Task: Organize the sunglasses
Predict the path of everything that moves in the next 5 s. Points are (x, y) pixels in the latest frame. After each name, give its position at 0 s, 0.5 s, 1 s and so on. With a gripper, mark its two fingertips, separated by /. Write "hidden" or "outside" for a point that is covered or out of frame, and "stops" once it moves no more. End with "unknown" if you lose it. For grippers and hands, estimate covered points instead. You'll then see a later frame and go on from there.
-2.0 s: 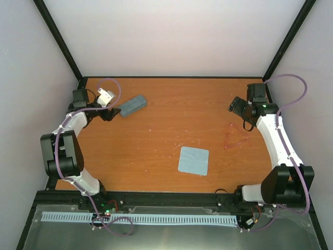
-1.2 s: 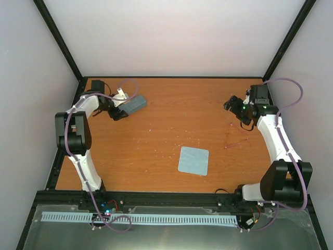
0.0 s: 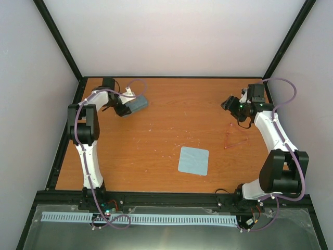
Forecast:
grey glasses case with green lining: (134, 106) (148, 87) (151, 85) (153, 84) (154, 82) (156, 81) (156, 87) (157, 91) (158, 92) (158, 90) (158, 88)
robot's left gripper: (126, 104)/(131, 113) (140, 89)/(144, 94) (148, 92)/(146, 92) (150, 91)/(148, 91) (151, 88)/(149, 88) (154, 87)/(151, 87) (154, 89)/(152, 92) (153, 92)/(153, 96) (146, 90)/(147, 93) (145, 90)/(145, 93) (152, 98)/(151, 102)
robot's right gripper: (222, 105)/(232, 112) (211, 92)/(221, 99) (164, 84)/(172, 87) (155, 84)/(163, 86) (154, 81)/(159, 83) (154, 80)/(157, 82) (153, 86)/(157, 87) (155, 90)/(159, 92) (157, 92)/(162, 94) (158, 92)/(163, 94) (157, 88)/(162, 89)

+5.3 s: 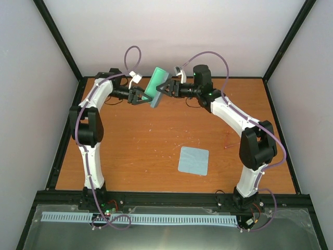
grey glasses case with green lining: (158, 87) (159, 88) (160, 89) (164, 102) (165, 109) (166, 112) stops
robot's left gripper: (152, 97)/(152, 100) (152, 97)/(152, 97) (149, 90)/(149, 91) (155, 98)/(156, 101) (153, 104)/(154, 107) (156, 104)/(157, 106) (159, 102)/(160, 112) (156, 92)/(162, 108) (174, 98)/(177, 111) (179, 124)/(181, 134) (179, 124)/(181, 133)
robot's right gripper: (157, 88)/(162, 90) (156, 89)/(162, 90) (173, 98)/(185, 101) (206, 96)/(221, 102) (203, 99)/(217, 104) (200, 101)/(213, 106) (199, 101)/(213, 107) (201, 107)/(216, 113) (199, 138)/(206, 138) (202, 151)/(210, 151) (203, 154)/(209, 154)

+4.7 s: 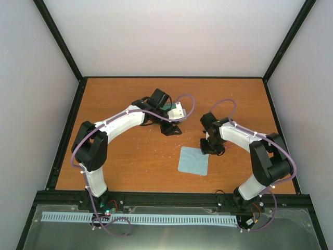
light blue cleaning cloth: (194, 161) (194, 161) (193, 161) (195, 159) (195, 158) (195, 157) (194, 155) (193, 153) (191, 148) stops
robot's left gripper: (179, 124)/(181, 133) (179, 123)/(182, 133) (180, 130)/(182, 138) (180, 142)/(182, 149) (182, 141)/(183, 148) (183, 144)/(184, 148) (184, 147)/(184, 147) (182, 142)/(182, 143) (182, 131)/(183, 131) (181, 137)/(181, 137) (181, 142)/(181, 142)
robot's right gripper: (204, 153)/(211, 153) (204, 153)/(208, 153) (204, 152)/(205, 152) (205, 150)/(206, 150) (205, 148)/(205, 148) (204, 147)/(205, 147) (204, 146)/(205, 146) (203, 143)/(204, 143) (203, 138)/(203, 138) (199, 140)/(200, 140) (199, 143)/(199, 143)

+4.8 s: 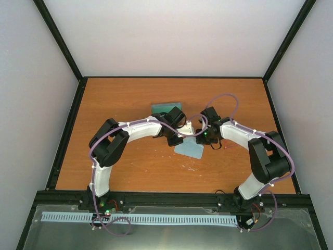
robot's left gripper: (181, 141)/(181, 141) (179, 145)/(179, 145) (178, 146)/(179, 148) (178, 148)/(178, 150) (176, 146)/(178, 153) (174, 135)/(178, 144) (171, 133)/(175, 142) (174, 133)/(178, 142) (176, 137)/(179, 144) (176, 140)/(179, 147) (178, 143)/(179, 145)
robot's right gripper: (199, 141)/(199, 141) (199, 145)/(200, 145) (197, 148)/(199, 148) (194, 150)/(198, 150) (195, 152)/(201, 152) (199, 148)/(207, 149) (200, 149)/(205, 149) (200, 148)/(202, 148) stops

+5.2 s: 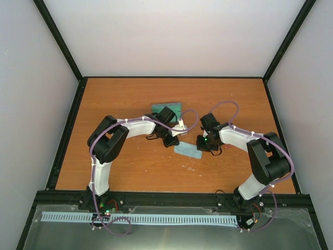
light blue cleaning cloth: (188, 149) (185, 148) (178, 139) (171, 129) (169, 123) (168, 119) stops
robot's left gripper: (178, 144)/(178, 144) (174, 144)/(174, 144) (167, 133)/(167, 133) (158, 126)/(158, 126) (157, 121)/(157, 121) (156, 117)/(156, 117) stops
robot's right gripper: (200, 148)/(201, 149) (198, 145)/(198, 145) (191, 133)/(191, 133) (182, 124)/(183, 124) (178, 116)/(179, 116) (177, 114)/(178, 114) stops

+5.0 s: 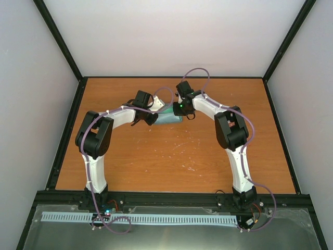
translucent red sunglasses: (235, 136) (235, 136) (235, 136) (235, 136) (235, 136) (235, 136) (235, 136) (234, 134) (228, 130) (223, 130) (217, 127)
robot's left gripper: (155, 115)/(157, 117) (153, 116)/(157, 120) (149, 113)/(157, 121) (145, 116)/(153, 124) (135, 110)/(140, 113) (137, 110)/(141, 113) (135, 110)/(140, 112) (135, 110)/(139, 112) (135, 110)/(139, 113) (134, 113)/(138, 116) (132, 113)/(137, 116)
robot's right gripper: (176, 113)/(178, 113) (176, 113)/(179, 113) (175, 113)/(182, 113) (179, 109)/(187, 109) (218, 120)/(223, 122) (227, 133)/(233, 135) (224, 138)/(229, 139) (226, 137)/(227, 137) (219, 131)/(220, 132) (217, 128)/(217, 129) (211, 119)/(215, 128)

